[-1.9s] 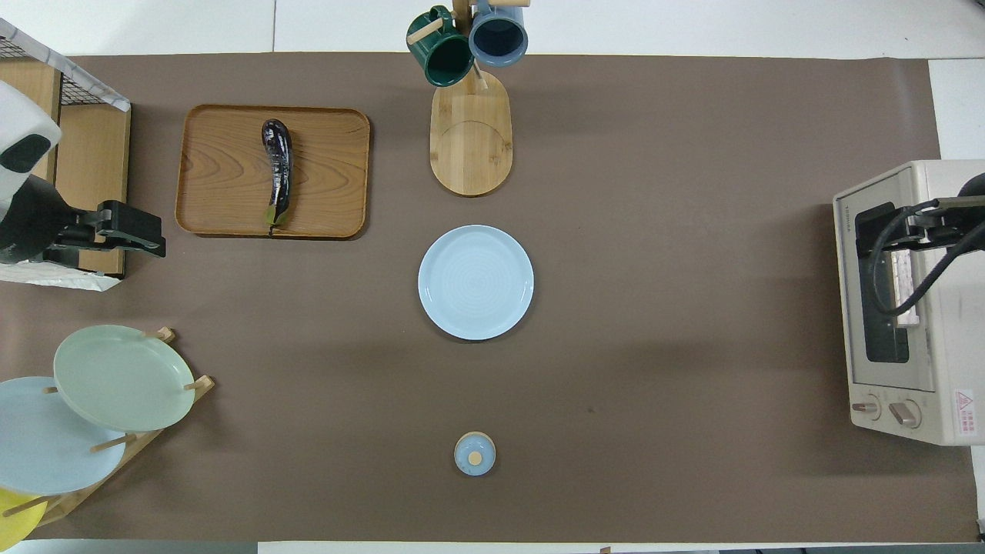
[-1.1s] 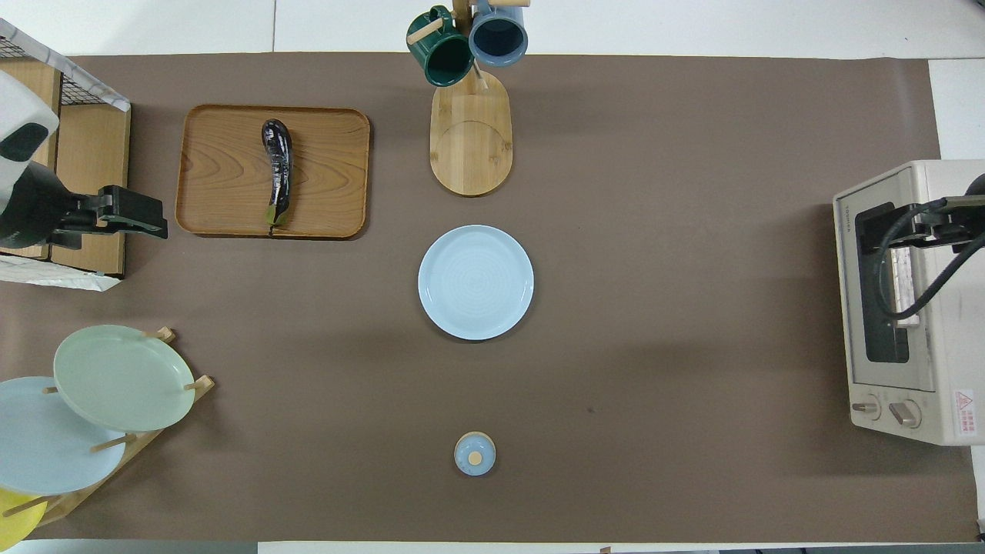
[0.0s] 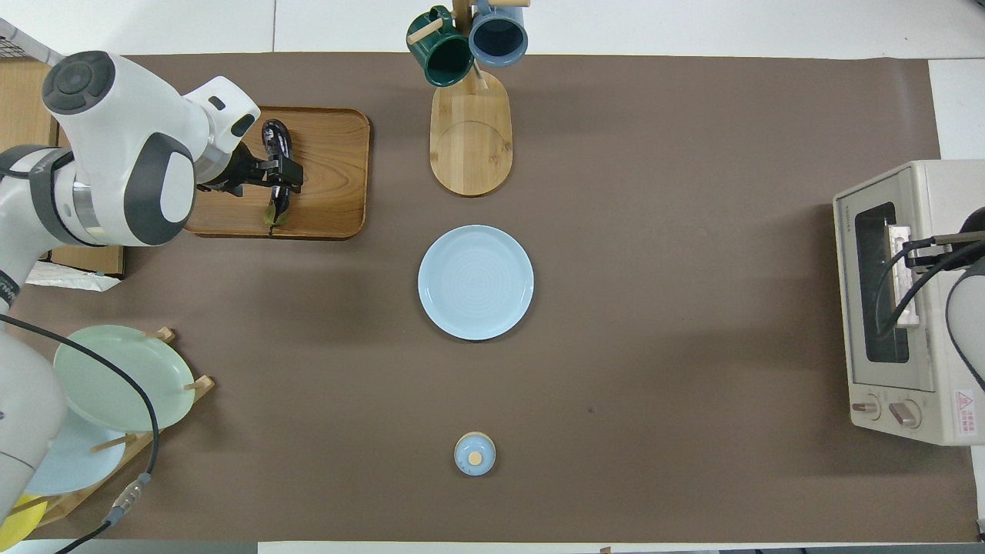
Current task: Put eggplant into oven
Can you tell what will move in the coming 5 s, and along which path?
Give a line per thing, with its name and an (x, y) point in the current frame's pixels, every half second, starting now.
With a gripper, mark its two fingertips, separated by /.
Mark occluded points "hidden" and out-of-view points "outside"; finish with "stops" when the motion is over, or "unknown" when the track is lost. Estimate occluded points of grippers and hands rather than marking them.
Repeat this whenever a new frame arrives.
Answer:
dark purple eggplant: (279, 174) (279, 174) (279, 174) (281, 172) (282, 165) (354, 210) (460, 270) (476, 282) (479, 282) hidden (479, 282)
oven door with glass window: (883, 282) (883, 282) (883, 282) (850, 282) (820, 285) (808, 287) (801, 288) stops
robot's left gripper: (292, 182)/(238, 186) (306, 182)/(254, 183) (310, 192)/(259, 193) (293, 192)/(277, 191) (288, 181)/(269, 182) (429, 250)/(409, 253) (487, 294)/(469, 296) (493, 295)/(476, 296) (480, 270)/(431, 276) (347, 207)/(284, 217) (224, 216)/(152, 221)
robot's right gripper: (923, 265)/(923, 265) (905, 270)/(904, 270) (896, 271)/(895, 271) (835, 272)/(835, 272) (772, 275)/(772, 275) (747, 274)/(747, 274) (730, 273)/(730, 273) (663, 262)/(660, 262) (651, 252)/(621, 247) (568, 232)/(525, 233) (430, 258)/(392, 258)

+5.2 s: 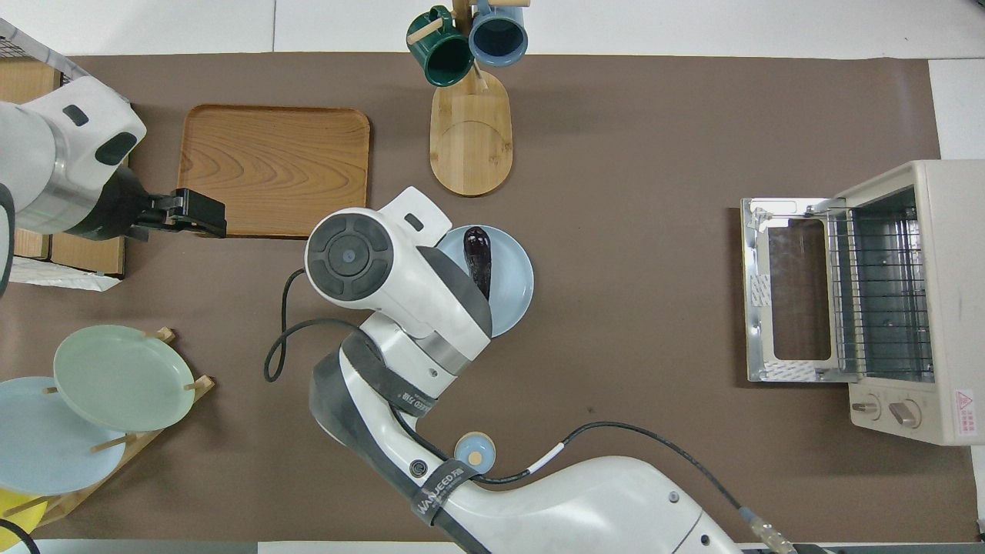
dark purple eggplant: (479, 282) (479, 282) (479, 282) (525, 269) (579, 255) hidden hidden hidden hidden hidden (896, 286)
light blue plate: (476, 282) (476, 282) (476, 282) (521, 272) (586, 261) (671, 265) hidden hidden (888, 281) hidden (894, 283)
robot's left gripper: (215, 231)/(141, 235) (213, 242)/(137, 244) (199, 251)/(119, 252) (197, 253)/(119, 251) (198, 254)/(120, 251) (195, 253)/(117, 251) stops
robot's right gripper: (410, 270)/(374, 272) (424, 274)/(393, 277) (430, 281)/(406, 283) (439, 281)/(437, 281) (532, 254)/(530, 254) (715, 255)/(713, 255) (796, 274)/(794, 275) (828, 284)/(827, 284) (831, 290)/(828, 291) (841, 287)/(823, 290) (749, 263)/(749, 263)

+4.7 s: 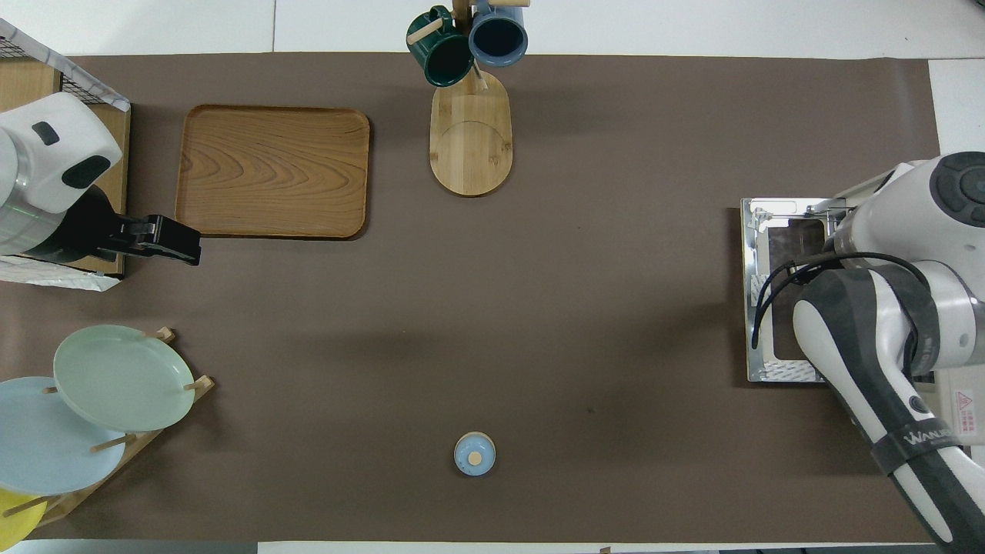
oven door with glass window: (799, 289) (799, 289) (799, 289) (799, 289) (802, 288) (845, 284) (882, 282) stops
robot's right gripper: (822, 273)/(804, 276) (723, 266)/(723, 266) (717, 280)/(716, 280) (735, 290)/(734, 290) (748, 286)/(748, 286) (853, 275)/(852, 275) (909, 275)/(908, 276) (918, 285)/(907, 286) (930, 267)/(875, 275) (933, 262)/(855, 275) (934, 259)/(855, 273)

